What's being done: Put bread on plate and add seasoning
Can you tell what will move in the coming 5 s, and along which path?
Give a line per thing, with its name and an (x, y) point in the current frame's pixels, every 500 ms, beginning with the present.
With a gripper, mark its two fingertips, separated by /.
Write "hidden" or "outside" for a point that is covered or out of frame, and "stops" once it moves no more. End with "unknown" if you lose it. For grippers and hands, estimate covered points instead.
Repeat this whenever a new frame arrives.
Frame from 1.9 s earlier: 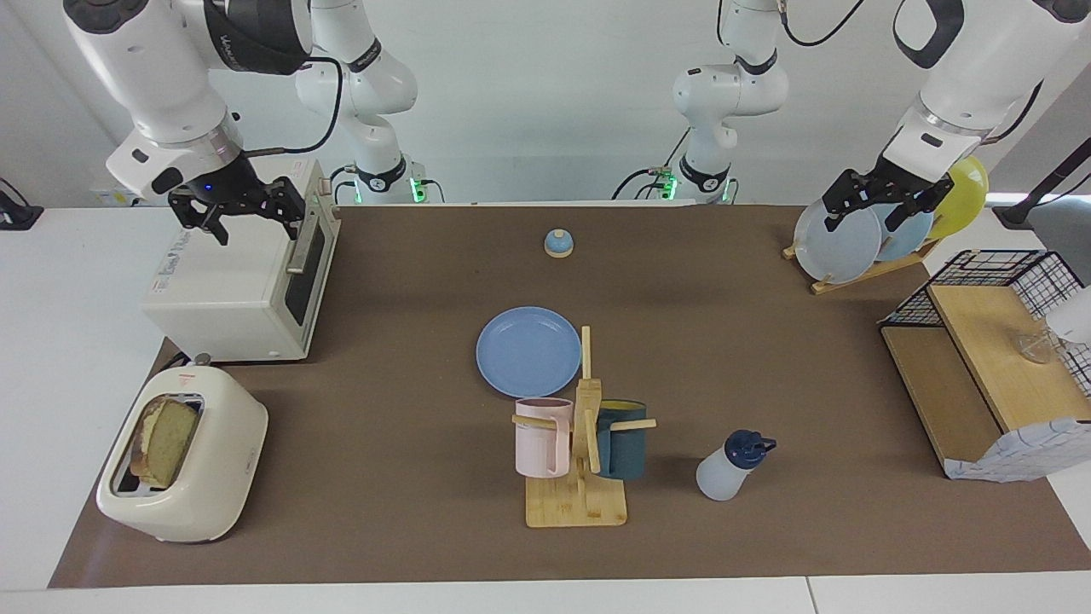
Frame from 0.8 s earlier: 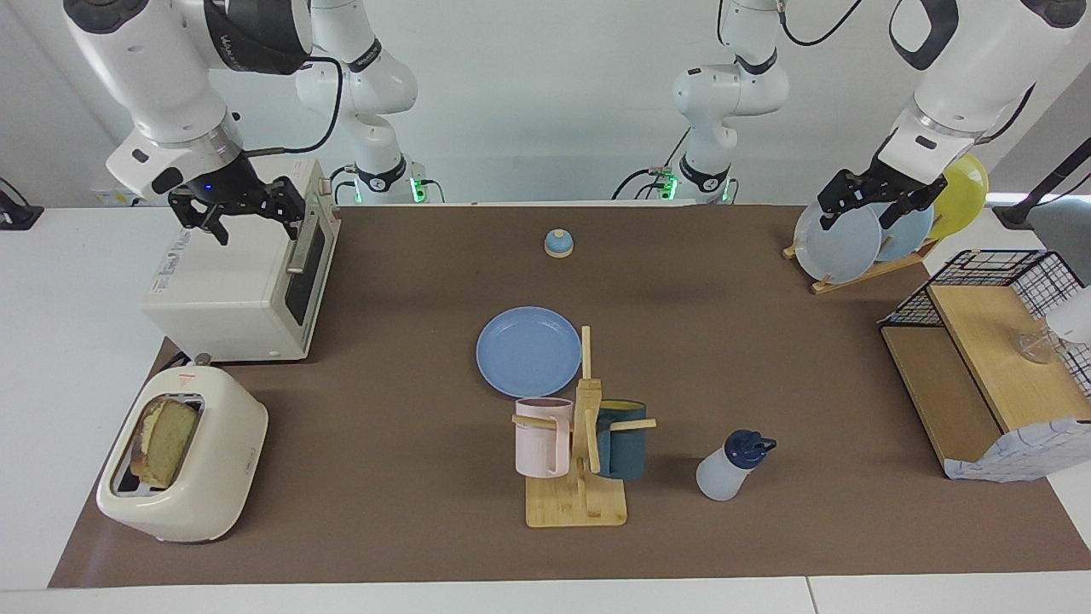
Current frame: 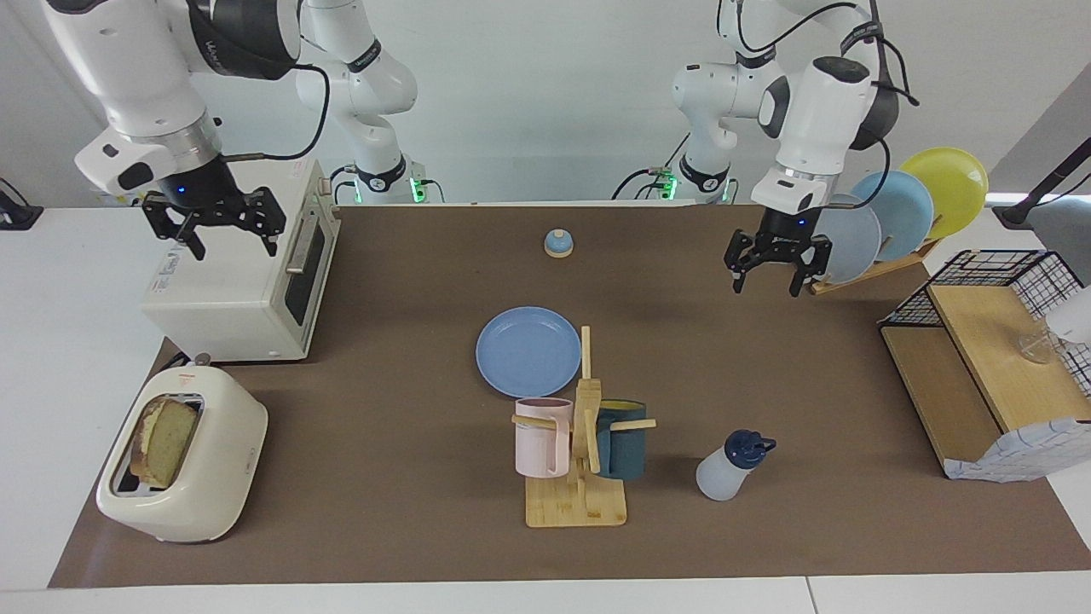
slice of bread: (164, 443) (164, 443) (164, 443) (167, 443) (183, 398) (266, 341) (411, 309) (514, 317) (535, 323) (548, 326) (544, 327)
seasoning bottle with blue cap: (730, 466) (730, 466) (730, 466) (730, 466) (730, 466) (730, 466) (730, 466) (730, 466) (734, 472) (742, 486) (754, 502)
robot's left gripper: (739, 293)/(792, 296) (697, 350)/(745, 355) (676, 386)/(721, 390) (685, 413)/(732, 410) (707, 443)/(757, 437) (693, 459)/(745, 455) (701, 466)/(752, 461) (709, 476)/(761, 470) (703, 486)/(753, 480) (722, 499)/(773, 490) (722, 498)/(757, 493)
robot's right gripper: (198, 261)/(266, 258) (150, 360)/(225, 357) (126, 412)/(198, 408) (153, 426)/(180, 424) (174, 372)/(181, 371) (243, 317)/(249, 316) (398, 288)/(402, 287) (507, 294)/(511, 293) (533, 311)/(537, 310) (544, 311)/(547, 310) (534, 313)/(538, 312)

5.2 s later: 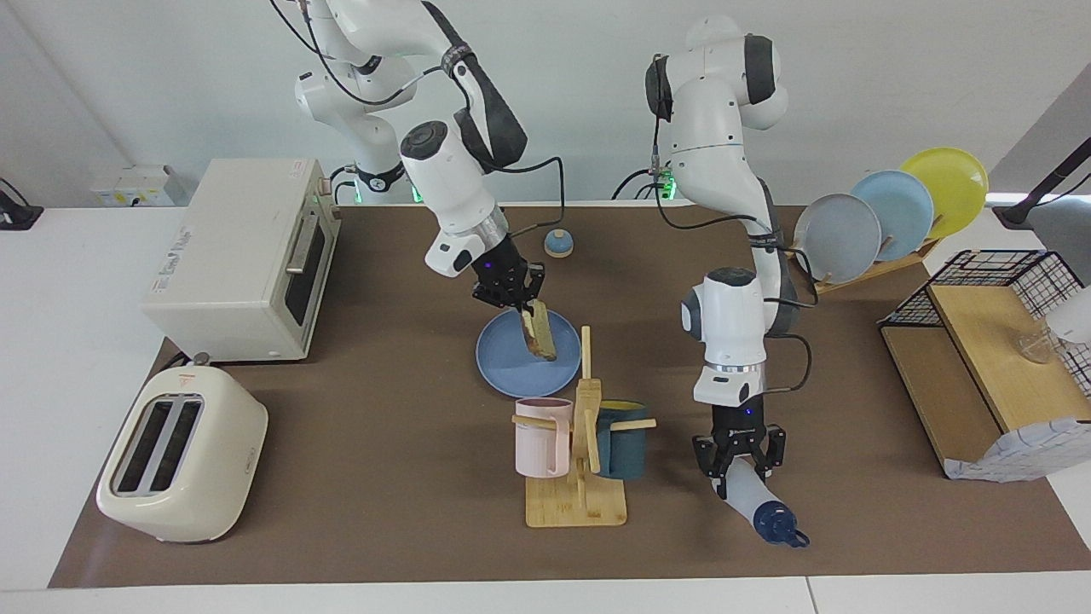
slice of bread: (539, 329) (532, 333) (517, 347) stops
seasoning bottle with blue cap: (757, 503) (779, 483) (773, 427) (739, 337) (696, 277) (659, 255) (639, 247) (632, 242) stops
robot's left gripper: (726, 499)/(760, 493) (745, 482)/(773, 477) (742, 423)/(774, 425) (716, 323)/(745, 340) (699, 266)/(718, 289) (657, 249)/(674, 270) (641, 242)/(656, 263) (632, 237)/(647, 258) stops
robot's right gripper: (528, 316)/(531, 315) (510, 319)/(520, 317) (464, 331)/(508, 322) (459, 286)/(510, 270) (470, 244)/(520, 229) (521, 222)/(567, 215) (571, 226)/(599, 221) (581, 232)/(601, 229) (582, 235)/(598, 232) (586, 233)/(592, 233) (579, 236)/(582, 235)

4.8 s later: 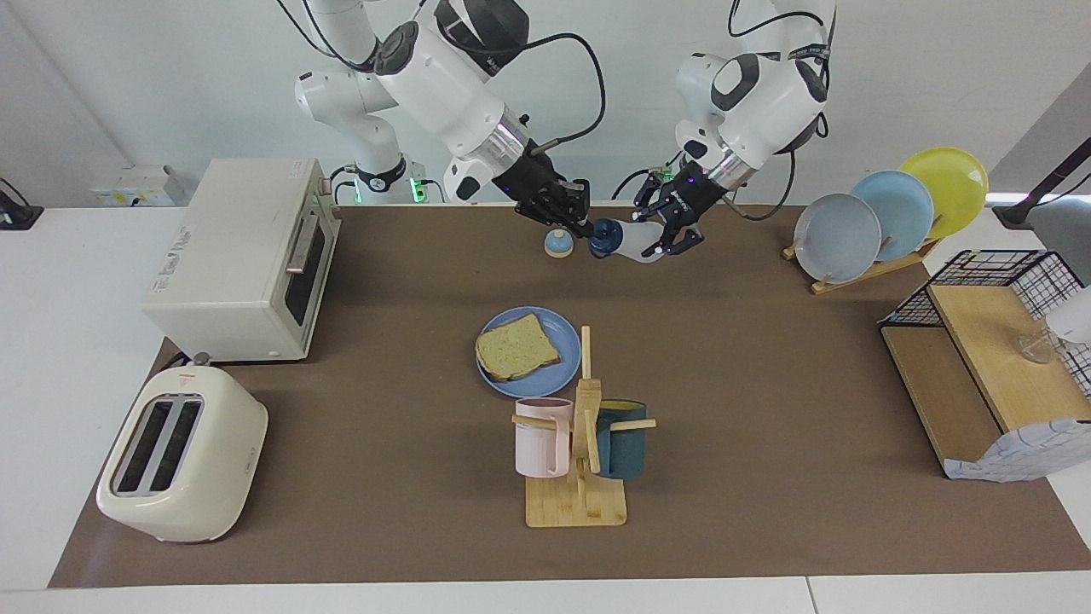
seasoning bottle with blue cap: (631, 241) (624, 239) (624, 239) (624, 247) (612, 280) (604, 302) (606, 310) (600, 307) (603, 310) (606, 317) (591, 306)
robot's left gripper: (631, 236)/(645, 257) (628, 233)/(643, 255) (628, 232)/(643, 254) (631, 239)/(647, 259) (626, 271)/(642, 290) (622, 290)/(634, 309) (628, 302)/(637, 320) (610, 289)/(614, 305) (629, 299)/(634, 316) (629, 305)/(634, 321) (607, 291)/(610, 306)
robot's right gripper: (584, 234)/(589, 234) (562, 244)/(564, 244) (544, 245)/(565, 244) (469, 248)/(520, 241) (328, 251)/(385, 247) (268, 246)/(330, 243) (261, 239)/(323, 236) (254, 241)/(316, 238) (254, 239)/(316, 235) (248, 236)/(310, 233) (244, 236)/(306, 234)

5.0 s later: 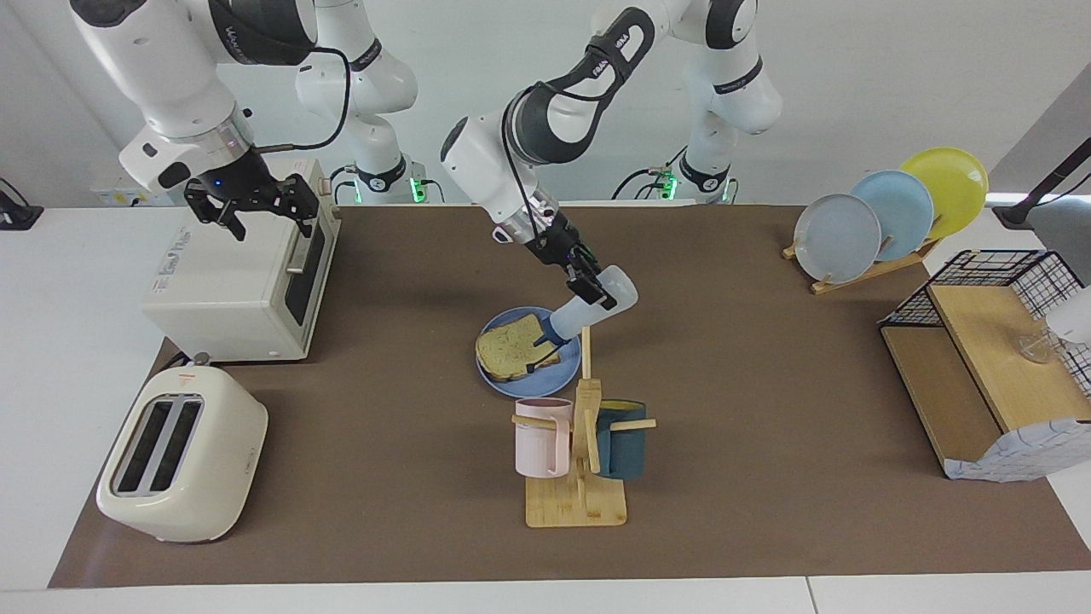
seasoning bottle with blue cap: (590, 305) (630, 324) (708, 323) (754, 335) (742, 364) (742, 402) (746, 436) (733, 459) (718, 471) stops
robot's left gripper: (610, 293)/(613, 309) (646, 309)/(654, 326) (726, 301)/(746, 315) (753, 329)/(786, 337) (723, 367)/(757, 372) (720, 405)/(751, 410) (723, 435)/(754, 438) (710, 464)/(741, 468) (699, 471)/(729, 475) stops

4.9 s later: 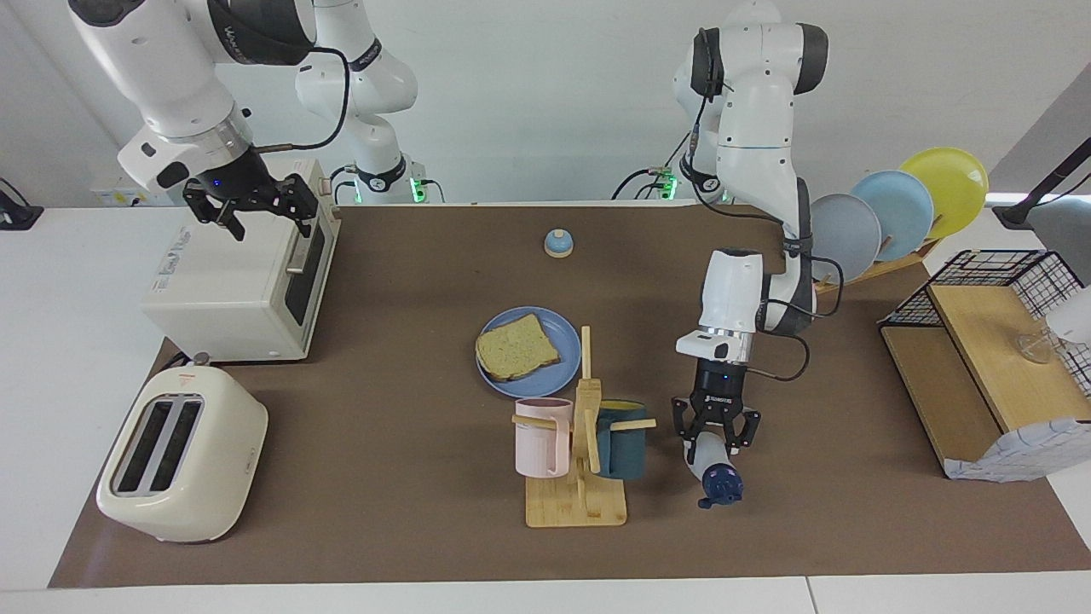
seasoning bottle with blue cap: (713, 467) (713, 462) (714, 452) (714, 437) (715, 430) stops
robot's left gripper: (695, 465)/(724, 470) (695, 461)/(725, 465) (695, 457)/(724, 461) (695, 452)/(724, 457) (694, 449)/(723, 454) (695, 449)/(723, 453) (686, 438)/(733, 444) (688, 437)/(737, 443) (705, 393)/(754, 397) (656, 304)/(707, 305) (715, 234)/(776, 233)

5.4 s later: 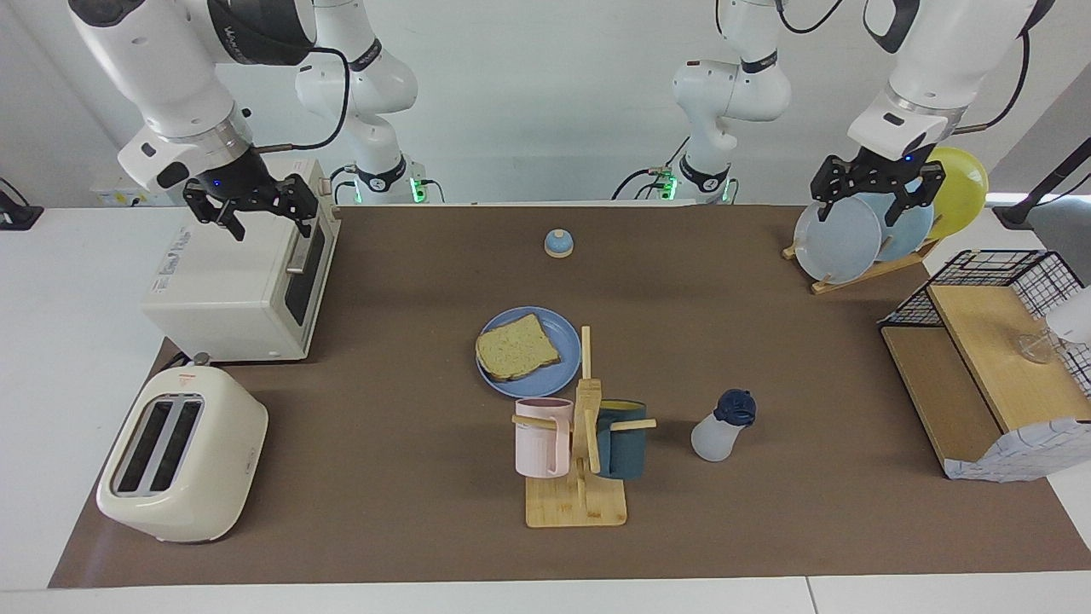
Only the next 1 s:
robot's left gripper: (827, 216)/(890, 219) (852, 212)/(913, 212) (848, 225)/(908, 225)

